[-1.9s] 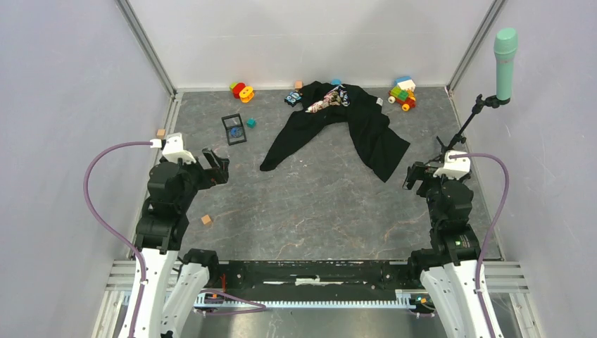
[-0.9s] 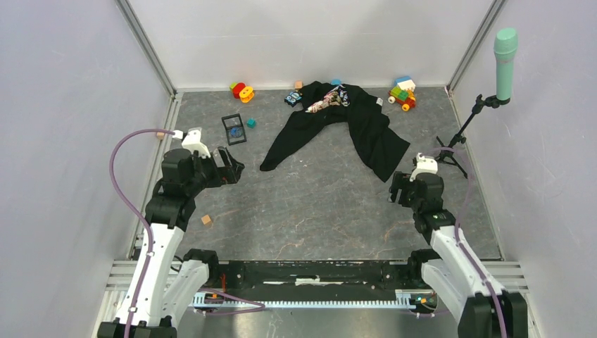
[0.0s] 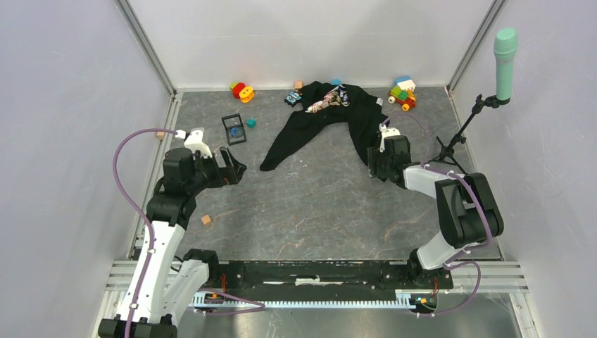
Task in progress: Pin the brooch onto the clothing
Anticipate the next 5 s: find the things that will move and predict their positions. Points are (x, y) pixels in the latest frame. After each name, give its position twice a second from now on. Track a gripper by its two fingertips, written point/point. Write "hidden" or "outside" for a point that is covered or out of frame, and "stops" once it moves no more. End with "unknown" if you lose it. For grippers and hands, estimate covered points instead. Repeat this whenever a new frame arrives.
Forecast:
black floral T-shirt: (340, 124) (339, 123) (330, 129) (356, 175) (368, 195) (368, 195) (368, 195) (368, 195) (368, 190) (350, 144) (401, 152)
robot's left gripper: (221, 168)/(244, 166) (222, 169)/(245, 166) (231, 169)/(252, 169) (262, 190)/(281, 192) (303, 225)/(319, 229) (322, 249)/(336, 257) (317, 250)/(328, 257) (324, 251)/(327, 253) (317, 220)/(317, 220) (274, 101)/(274, 101) (210, 61)/(210, 61)
robot's right gripper: (372, 169)/(391, 167) (378, 167)/(378, 167) (396, 141)/(396, 141) (456, 147)/(456, 147) (455, 153)/(455, 153) (452, 154)/(452, 154) (451, 154)/(451, 154) (451, 155)/(451, 155) (431, 156)/(431, 156) (442, 81)/(442, 81) outside

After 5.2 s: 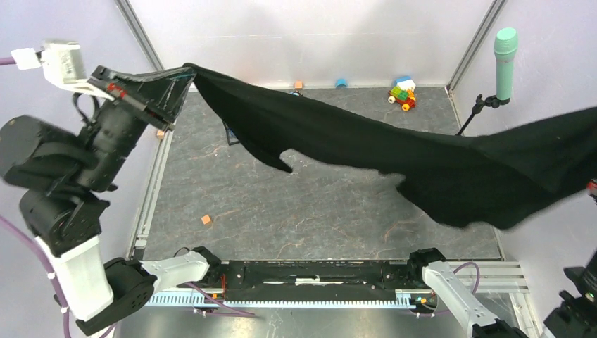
black floral T-shirt: (420, 157) (359, 192) (342, 90) (359, 84) (345, 160) (348, 164) stops
robot's left gripper: (196, 64)/(196, 64) (256, 59)/(256, 59) (245, 25)/(245, 25) (242, 87)/(242, 87) (238, 204)/(258, 201) (241, 199)/(260, 197) (256, 202)/(272, 196) (264, 207)/(278, 202) (267, 211)/(280, 205) (263, 216)/(277, 209) (252, 207)/(271, 202)
robot's right gripper: outside (484, 44)/(484, 44) outside (470, 90)/(470, 90) (437, 181)/(464, 195) (428, 178)/(458, 189) (384, 205)/(397, 208) (374, 209)/(383, 211) (376, 211)/(386, 214) (379, 214)/(390, 218) (368, 210)/(382, 209)

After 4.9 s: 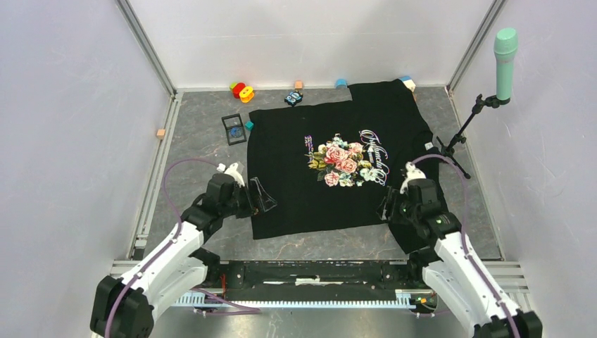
robot's left gripper: (257, 207)/(275, 202) (242, 208)/(261, 203) (240, 223)/(255, 219) (246, 234)/(259, 231) (252, 235)/(256, 234) (250, 228)/(250, 228) (238, 223)/(238, 223) (230, 214)/(230, 214) (226, 211)/(226, 211) (224, 199)/(250, 191) (237, 169)/(263, 170)
robot's right gripper: (377, 210)/(391, 212) (338, 220)/(351, 213) (327, 213)/(340, 205) (346, 196)/(362, 191) (355, 202)/(370, 197) (360, 205)/(375, 200) (366, 213)/(384, 209) (361, 219)/(379, 215) (350, 228)/(367, 225) (365, 203)/(391, 199) (397, 193)/(421, 196)

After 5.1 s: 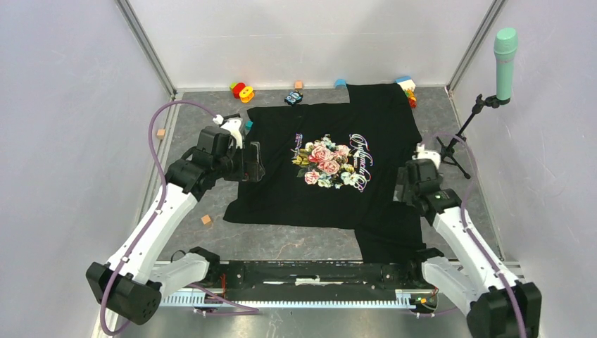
robot's left gripper: (237, 169)/(263, 170) (233, 167)/(258, 167) (230, 168)/(255, 168) (230, 168)/(255, 168) (229, 168)/(254, 167) (220, 160)/(245, 155) (220, 141)/(242, 132) (224, 139)/(243, 131) (227, 137)/(243, 130) (225, 137)/(240, 131) (224, 134)/(232, 131)
robot's right gripper: (401, 193)/(424, 197) (412, 206)/(427, 211) (419, 206)/(425, 209) (430, 213)/(430, 213) (435, 217)/(435, 217) (421, 191)/(443, 205) (403, 190)/(426, 195) stops

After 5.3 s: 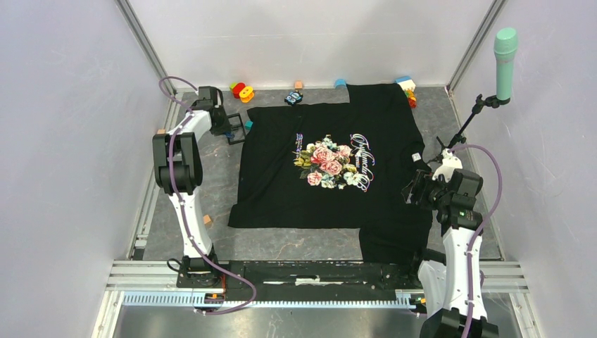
round blue and white brooch: (229, 135) (228, 132) (266, 137) (312, 154) (325, 171) (326, 175) (332, 173) (340, 172) hidden hidden hidden
robot's left gripper: (226, 132)/(230, 131) (228, 131)/(228, 131) (237, 120)/(237, 120) (326, 158)/(326, 158) (332, 165)/(332, 165) (333, 169)/(333, 169) (334, 170)/(335, 178) (313, 150)/(331, 153) (326, 173)/(343, 169) (333, 180)/(344, 177) (335, 185)/(344, 182)
robot's right gripper: (403, 190)/(422, 193) (403, 190)/(422, 193) (390, 187)/(407, 186) (350, 186)/(359, 178) (334, 182)/(338, 175) (334, 177)/(336, 173) (336, 175)/(336, 175) (344, 175)/(344, 175) (340, 184)/(340, 184) stops

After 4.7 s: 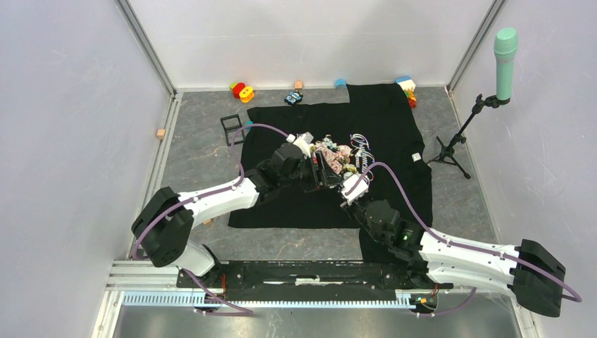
round blue and white brooch: hidden hidden hidden (318, 171) (317, 186) (316, 202) (316, 207) (318, 201) (319, 196) stops
robot's left gripper: (330, 184)/(343, 181) (338, 185)/(345, 183) (345, 187)/(346, 187) (325, 174)/(325, 174) (313, 185)/(313, 185) (314, 203)/(314, 203) (314, 206)/(314, 206) (315, 202)/(314, 210) (320, 205)/(320, 211) stops
robot's right gripper: (341, 188)/(341, 188) (341, 189)/(341, 189) (343, 190)/(343, 190) (335, 188)/(357, 176) (328, 182)/(344, 169) (315, 195)/(319, 187) (316, 200)/(317, 197) (318, 198)/(318, 198) (321, 188)/(321, 188) (322, 190)/(322, 190) (321, 195)/(321, 192)

